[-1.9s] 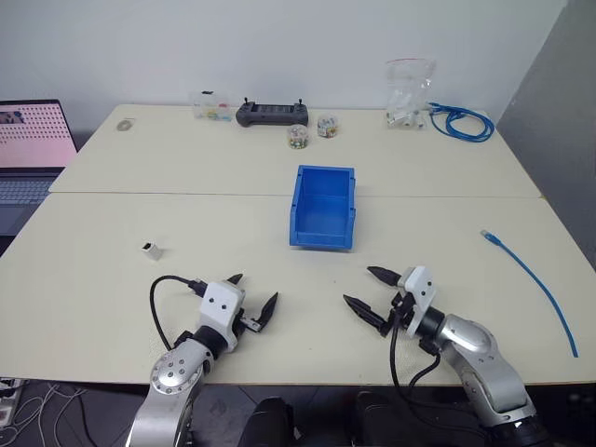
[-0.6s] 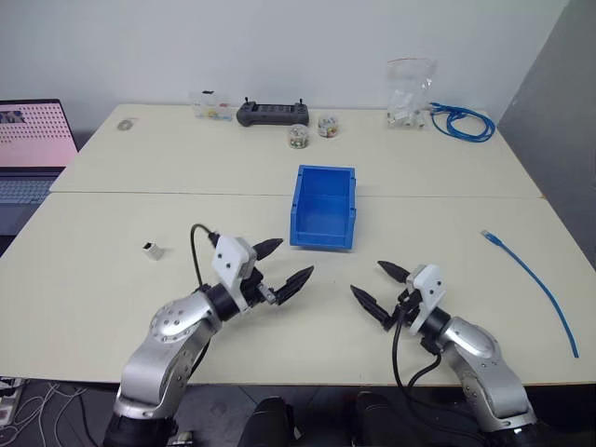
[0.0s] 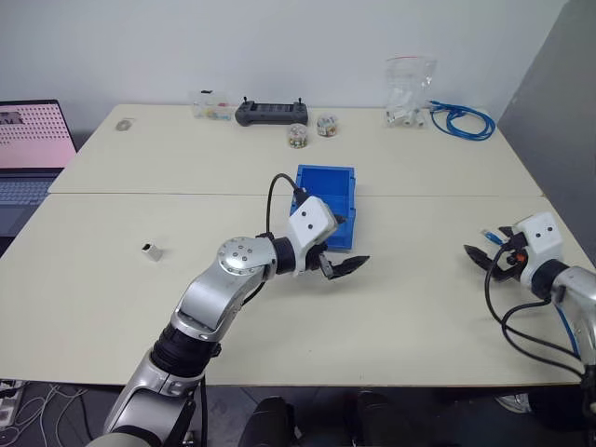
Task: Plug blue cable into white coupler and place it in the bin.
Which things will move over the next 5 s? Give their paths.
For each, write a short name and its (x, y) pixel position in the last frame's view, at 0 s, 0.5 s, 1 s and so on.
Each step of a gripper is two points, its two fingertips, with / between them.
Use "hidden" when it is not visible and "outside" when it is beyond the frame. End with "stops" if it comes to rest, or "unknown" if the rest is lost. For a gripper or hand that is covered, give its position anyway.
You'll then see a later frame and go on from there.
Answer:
short blue ethernet cable: (540, 285) (540, 285) (535, 290) (460, 304) (380, 308) (369, 307) (369, 307) (372, 302) (390, 269) (416, 230) (425, 210)
left gripper: (346, 219)/(370, 256) (359, 224)/(381, 264) (343, 244)/(362, 285) (293, 280)/(307, 324) (254, 296)/(267, 337) (272, 281)/(284, 322) (292, 289)/(296, 318) (303, 296)/(305, 308) (319, 283)/(319, 290) (329, 271)/(329, 276) (334, 267)/(334, 271)
right gripper: (464, 245)/(498, 228) (475, 245)/(500, 234) (472, 250)/(481, 243) (393, 283)/(396, 276) (310, 306)/(310, 292) (327, 319)/(329, 289) (345, 324)/(351, 290) (342, 335)/(350, 300) (336, 328)/(347, 297) (332, 283)/(346, 262) (332, 269)/(338, 254)

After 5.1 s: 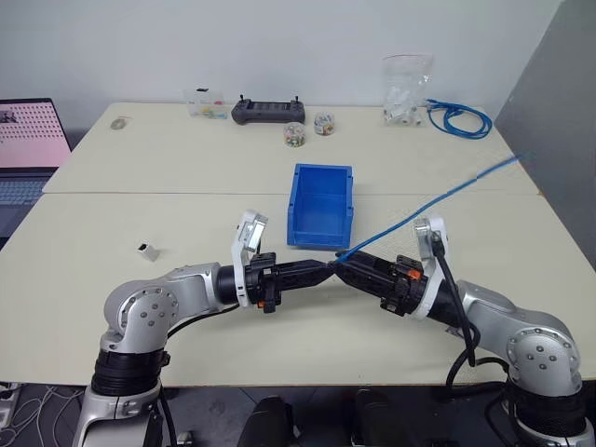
short blue ethernet cable: (426, 207) (435, 191) (435, 187) (435, 183) (434, 179) (436, 175) (436, 173) (437, 174) (437, 184) (419, 211) (386, 229)
white coupler: (152, 250) (152, 250) (152, 250) (152, 250) (152, 250) hidden hidden hidden hidden (313, 282) (316, 288)
left gripper: (334, 266)/(334, 270) (337, 265)/(338, 270) (267, 259)/(286, 262) (197, 252)/(235, 254) (149, 251)/(194, 248) (138, 255)/(171, 239) (142, 253)/(166, 238) (154, 252)/(164, 247) (204, 251)/(215, 252) (310, 277)/(318, 291) (312, 281)/(320, 298)
right gripper: (332, 268)/(336, 253) (338, 257)/(339, 251) (342, 250)/(343, 245) (345, 243)/(347, 238) (346, 237)/(349, 231) (351, 234)/(353, 229) (352, 233)/(355, 227) (353, 234)/(356, 228) (353, 243)/(356, 237) (345, 266)/(349, 259) (329, 274)/(332, 267)

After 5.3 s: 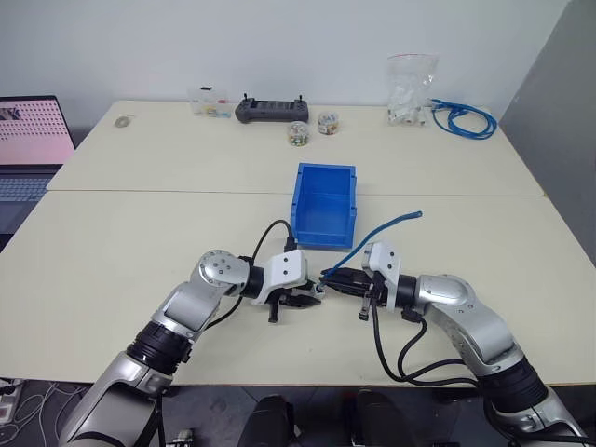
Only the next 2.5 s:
short blue ethernet cable: (366, 240) (361, 244) (346, 255) (335, 257) (338, 257) (396, 198)
white coupler: (319, 291) (317, 291) (315, 292) (312, 295) (312, 297) (321, 264)
left gripper: (314, 284)/(321, 302) (312, 284)/(320, 302) (311, 284)/(319, 302) (309, 286)/(316, 304) (308, 288)/(316, 305) (275, 235)/(296, 263)
right gripper: (319, 279)/(322, 271) (317, 280)/(319, 272) (313, 284)/(316, 277) (307, 289)/(309, 280) (308, 290)/(310, 282) (325, 253)/(327, 245)

